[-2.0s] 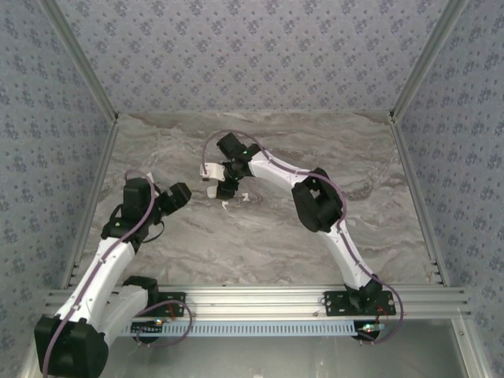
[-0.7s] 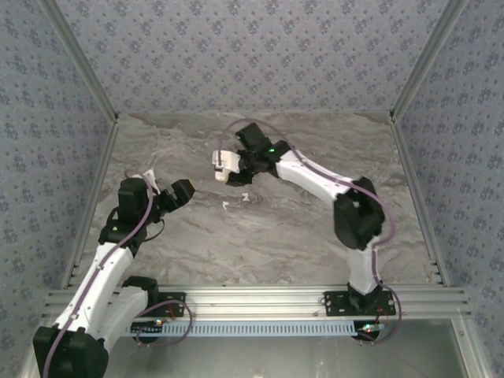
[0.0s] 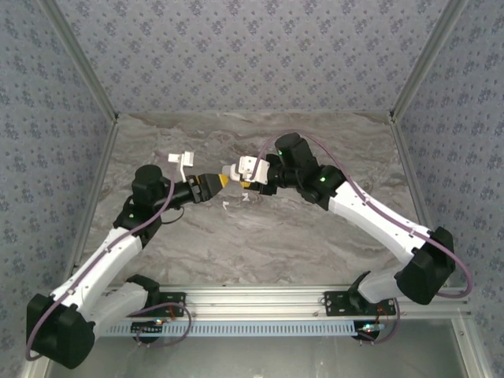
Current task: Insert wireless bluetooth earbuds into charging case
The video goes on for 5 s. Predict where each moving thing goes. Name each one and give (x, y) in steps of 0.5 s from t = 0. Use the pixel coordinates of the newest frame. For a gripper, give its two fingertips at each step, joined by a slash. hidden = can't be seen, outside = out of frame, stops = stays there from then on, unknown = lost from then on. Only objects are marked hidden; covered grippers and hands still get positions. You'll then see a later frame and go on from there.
white charging case: (239, 172) (241, 173) (244, 172) (246, 170) (249, 170) (253, 173) (253, 171) (240, 173) (224, 176) (212, 184) (213, 186)
robot's left gripper: (218, 178)/(227, 178) (233, 177)/(238, 178) (237, 176)/(240, 177) (240, 170)/(243, 171) (247, 169)/(249, 172) (252, 173)/(254, 176) (251, 172)/(254, 175) (250, 172)/(253, 175) (222, 180)/(226, 183) (210, 188)/(214, 191) (211, 189)/(215, 193)
robot's right gripper: (241, 178)/(242, 166) (238, 179)/(240, 167) (239, 182)/(241, 167) (271, 173)/(290, 145) (279, 170)/(296, 155) (263, 173)/(278, 159) (262, 167)/(278, 154) (268, 159)/(286, 147) (256, 175)/(269, 169) (218, 191)/(226, 185) (214, 202)/(221, 195)

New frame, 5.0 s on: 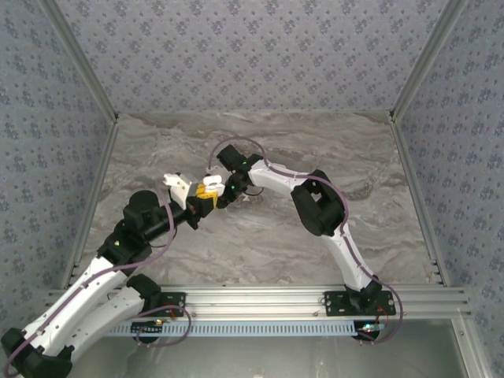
white charging case: (213, 186) (214, 186) (214, 186) (217, 185) (229, 183) (242, 182) (247, 181) (247, 182) (247, 181) (242, 180) (235, 179)
white earbud: (225, 205) hidden hidden (233, 205) (238, 193) (244, 180) (245, 176) (244, 178) (243, 179) (238, 180) (231, 180)
robot's left gripper: (212, 189)/(215, 193) (212, 189)/(216, 193) (213, 190)/(216, 193) (214, 188)/(218, 191) (232, 185)/(236, 188) (246, 183)/(249, 187) (247, 184)/(250, 187) (248, 184)/(250, 188) (247, 185)/(250, 189) (234, 185)/(237, 189) (228, 180)/(232, 184)
robot's right gripper: (215, 202)/(221, 195) (219, 204)/(224, 199) (223, 205)/(225, 203) (236, 194)/(238, 192) (259, 160)/(261, 159) (252, 169)/(254, 168) (247, 172)/(249, 171) (245, 175)/(246, 174) (245, 180)/(252, 170) (264, 162)/(276, 155) (259, 172)/(270, 167)

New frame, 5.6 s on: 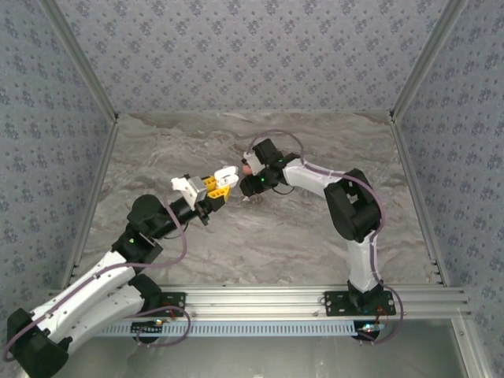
white charging case: (226, 177) (226, 177) (225, 177) (225, 177) (227, 178) (236, 182) (247, 186) stops
white earbud: (222, 180) (222, 180) (221, 180) (221, 180) (223, 180) (232, 182) (243, 185) stops
white earbud: (246, 197) hidden hidden hidden hidden (263, 169) (262, 170) (255, 179) (253, 182) stops
robot's left gripper: (224, 181)/(228, 186) (224, 181)/(228, 186) (223, 181)/(227, 185) (223, 181)/(227, 185) (223, 180)/(227, 185) (236, 187)/(239, 191) (246, 188)/(249, 193) stops
robot's right gripper: (243, 188)/(253, 184) (240, 193)/(248, 189) (241, 193)/(247, 190) (242, 194)/(247, 191) (250, 194)/(253, 192) (269, 165)/(272, 162) (262, 171)/(264, 167) (257, 179)/(259, 175) (254, 182)/(256, 178) (254, 187)/(257, 179) (260, 183)/(271, 160)

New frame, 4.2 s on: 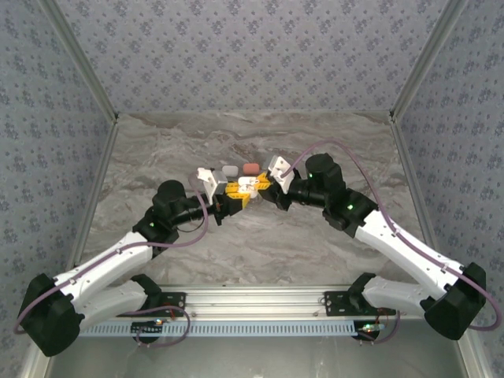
white charging case: (248, 187) (248, 185) (248, 183) (249, 184) (249, 185) (249, 186) (252, 190) (252, 196) (250, 199) stops
robot's left gripper: (247, 189)/(249, 193) (247, 187)/(249, 191) (247, 185)/(249, 190) (247, 185)/(249, 189) (247, 185)/(249, 190) (248, 186)/(251, 189) (253, 189)/(257, 190) (253, 195)/(257, 195) (243, 199)/(254, 198) (210, 172)/(233, 172) (146, 191)/(174, 185)
robot's right gripper: (254, 184)/(256, 180) (253, 191)/(259, 178) (255, 186)/(265, 165) (244, 196)/(248, 175) (248, 199)/(252, 175) (272, 171)/(293, 156) (292, 165)/(311, 168) (292, 165)/(311, 168) (294, 170)/(315, 171) (332, 166)/(361, 169) (357, 188)/(384, 198)

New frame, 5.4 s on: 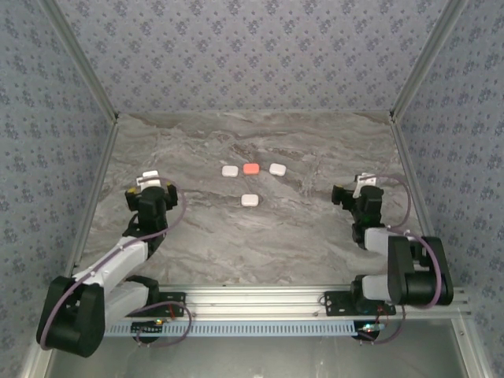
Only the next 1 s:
robot's left gripper: (136, 189)/(165, 184) (148, 187)/(175, 187) (139, 181)/(166, 178)

